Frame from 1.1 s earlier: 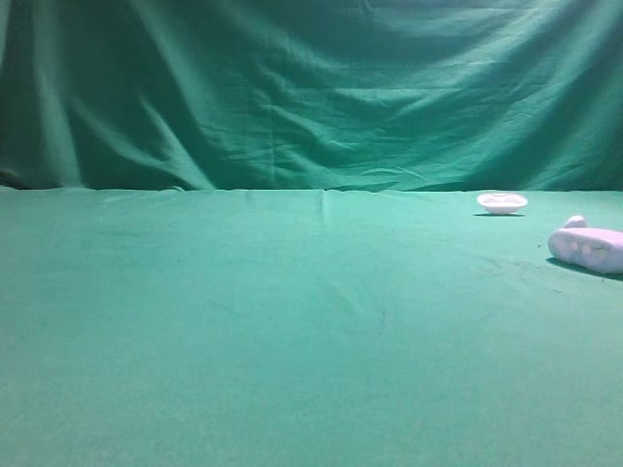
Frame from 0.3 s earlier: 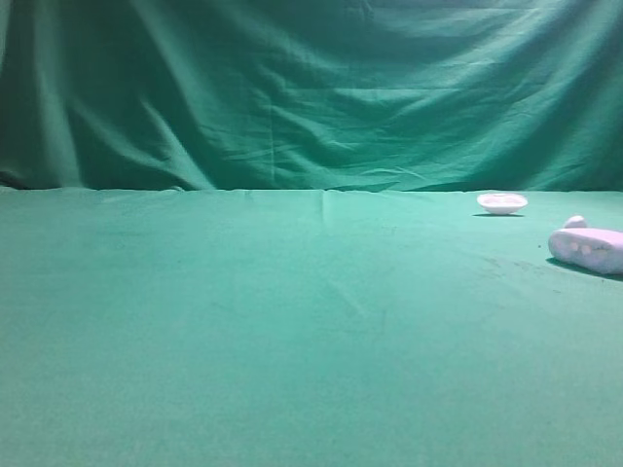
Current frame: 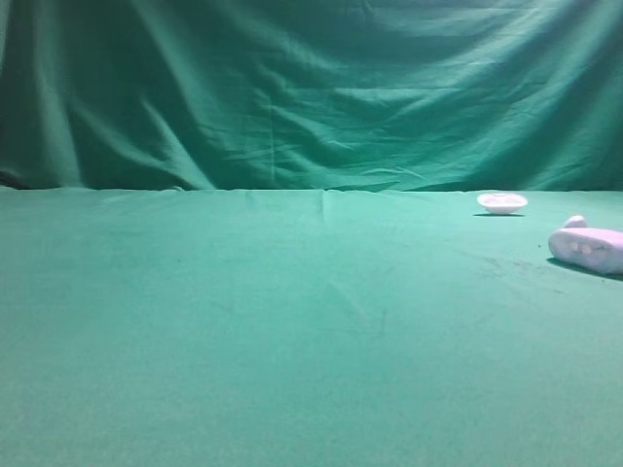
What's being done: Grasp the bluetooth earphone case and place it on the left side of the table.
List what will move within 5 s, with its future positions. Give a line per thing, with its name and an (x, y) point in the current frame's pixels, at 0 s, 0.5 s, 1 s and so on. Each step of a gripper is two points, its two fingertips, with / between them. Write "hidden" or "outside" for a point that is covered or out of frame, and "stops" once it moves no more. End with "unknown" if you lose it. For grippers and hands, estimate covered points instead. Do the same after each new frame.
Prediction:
white earphone case: (590, 250) (590, 250) (590, 250) (590, 250) (591, 250) (593, 249) (405, 119) (224, 153) (54, 225) (26, 237) (26, 237)
black robot gripper: outside outside outside outside (576, 228)/(621, 219) (576, 259)/(621, 247) (378, 127)/(427, 115) (196, 156)/(260, 151) (27, 223)/(109, 227) outside outside

